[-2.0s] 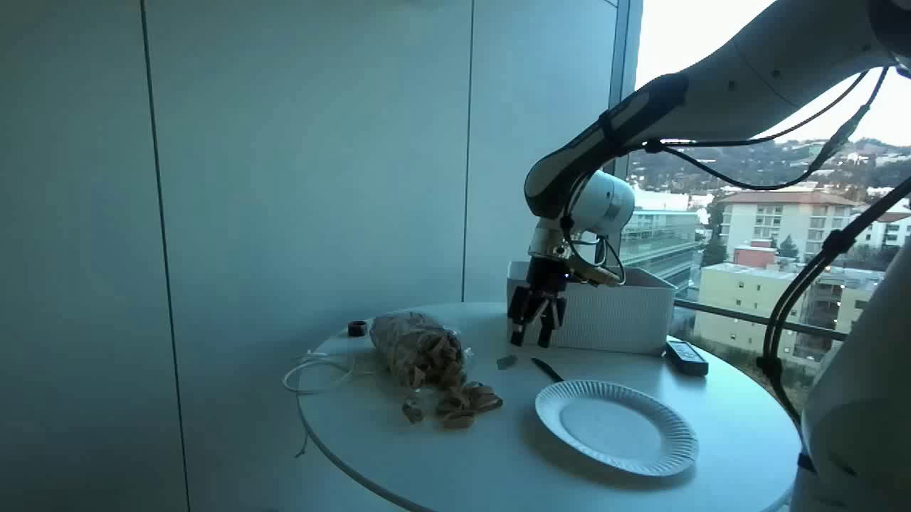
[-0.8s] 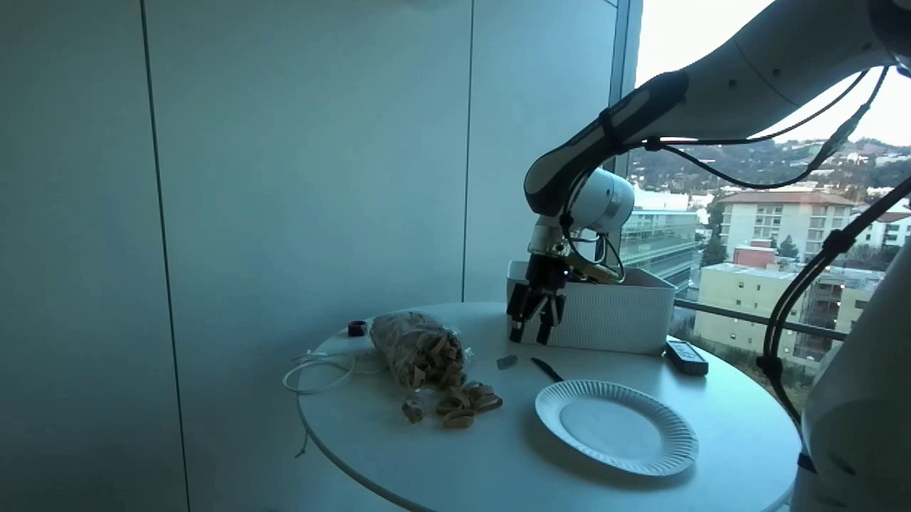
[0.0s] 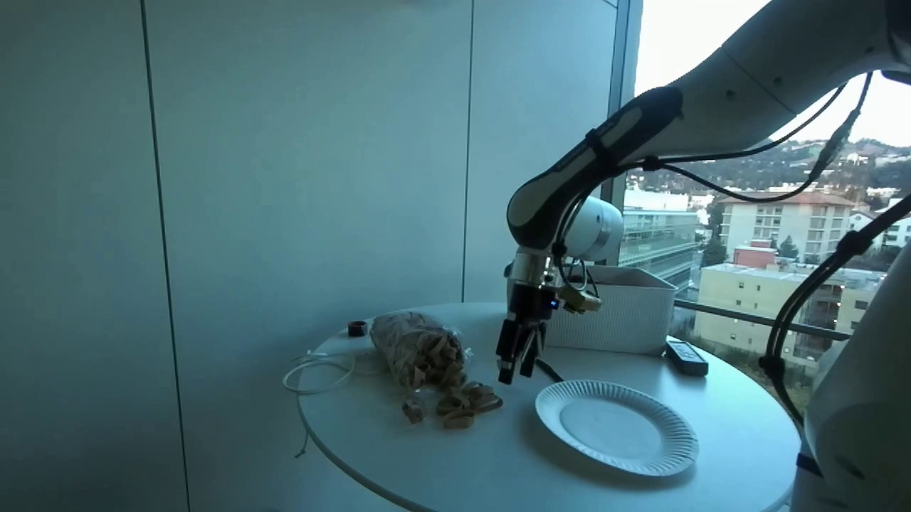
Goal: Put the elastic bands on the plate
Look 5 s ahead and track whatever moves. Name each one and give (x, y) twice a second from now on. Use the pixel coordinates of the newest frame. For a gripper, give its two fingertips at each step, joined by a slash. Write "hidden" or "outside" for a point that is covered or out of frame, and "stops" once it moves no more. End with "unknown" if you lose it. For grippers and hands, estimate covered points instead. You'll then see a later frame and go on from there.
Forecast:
tan elastic band: (474, 394) (474, 394) (474, 394) (474, 396) (474, 399) (482, 390) (507, 358) (565, 353) (578, 374) (575, 402) (574, 418)
gripper: (526, 375)/(507, 383) (496, 386)/(486, 412) (467, 356)/(455, 389) (485, 385)/(469, 417) (478, 406)/(469, 420) (477, 408)/(476, 408) (500, 363)/(500, 363) (584, 357)/(583, 357) (609, 371)/(599, 375) (606, 349)/(578, 364) (552, 350)/(533, 372)

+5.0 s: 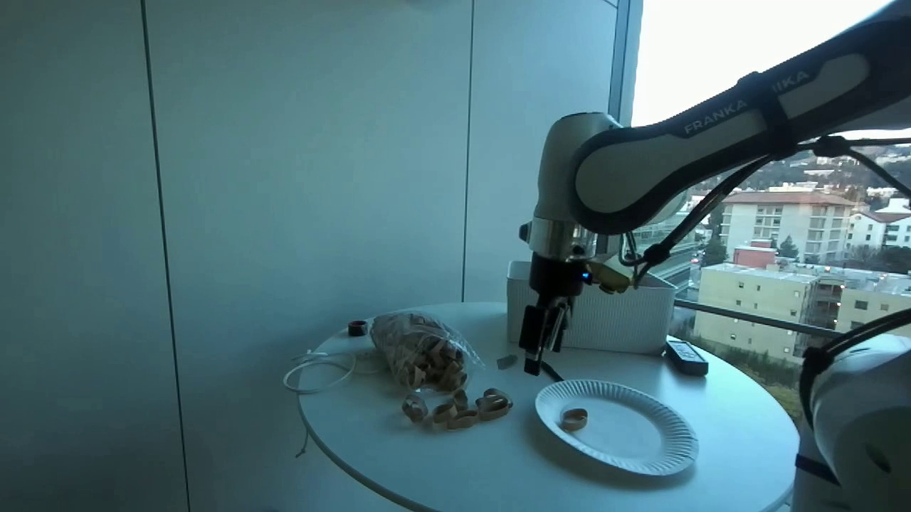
clump of tan elastic bands: (492, 405) (492, 405) (492, 405) (490, 406) (491, 407) (508, 384) (548, 363) (583, 383) (584, 409) stops
gripper: (552, 350)/(533, 372) (519, 386)/(519, 415) (502, 403)/(514, 435) (485, 406)/(498, 434) (483, 422)/(487, 431) (492, 391)/(492, 391) (546, 366)/(546, 366) (578, 386)/(575, 388) (584, 383)/(567, 395) (557, 359)/(542, 380) (509, 377)/(509, 402)

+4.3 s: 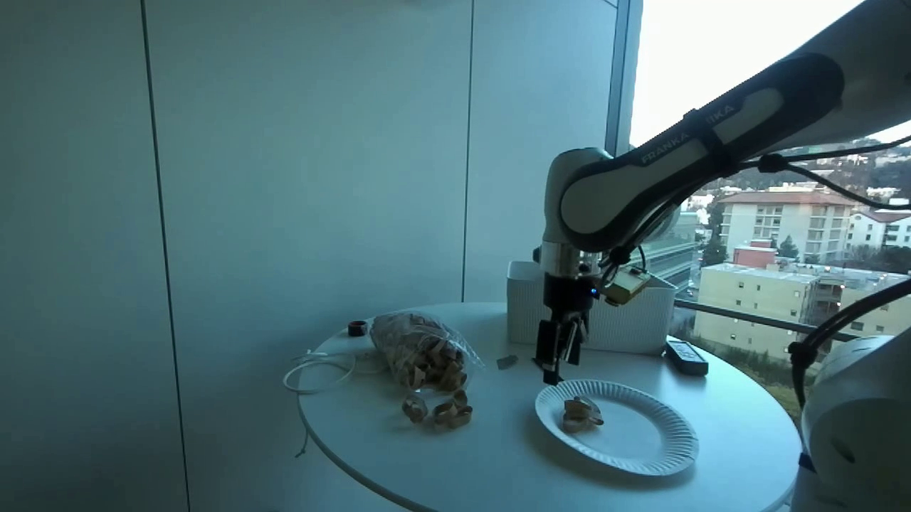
tan elastic band: (458, 418) (456, 418) (454, 418) (453, 418) (453, 417) (454, 417) (453, 417) (450, 418) (446, 419) stops
gripper: (572, 363)/(552, 382) (524, 367)/(518, 390) (482, 408)/(494, 436) (443, 403)/(460, 441) (437, 392)/(456, 434) (436, 358)/(450, 400) (457, 335)/(463, 376) (433, 377)/(442, 421) (424, 356)/(432, 400) (436, 390)/(439, 408) (437, 402)/(437, 407)

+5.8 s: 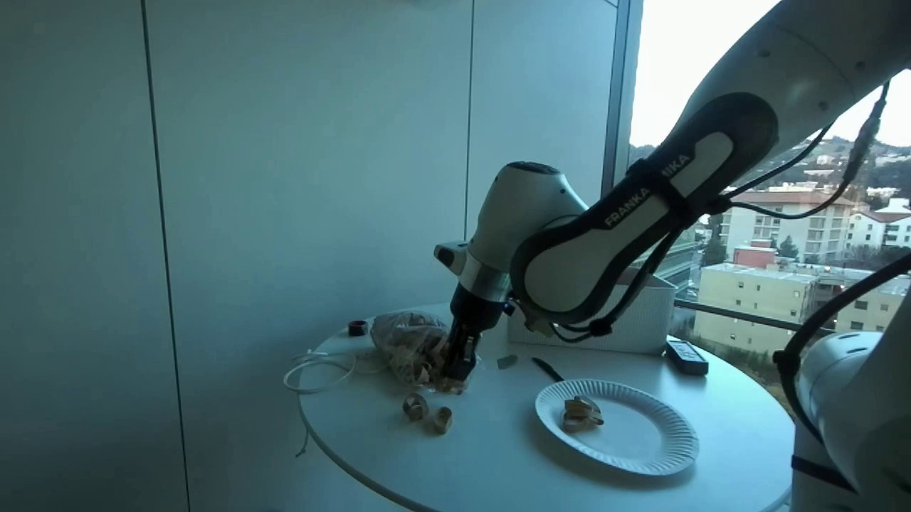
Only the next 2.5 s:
clump of tan elastic bands: (451, 383) (522, 360) (573, 369) (575, 390) stops
gripper: (447, 373)/(447, 376) (522, 346)/(521, 349) (582, 358)/(580, 360) (578, 353)/(566, 363) (559, 336)/(536, 350) (553, 332)/(527, 346)

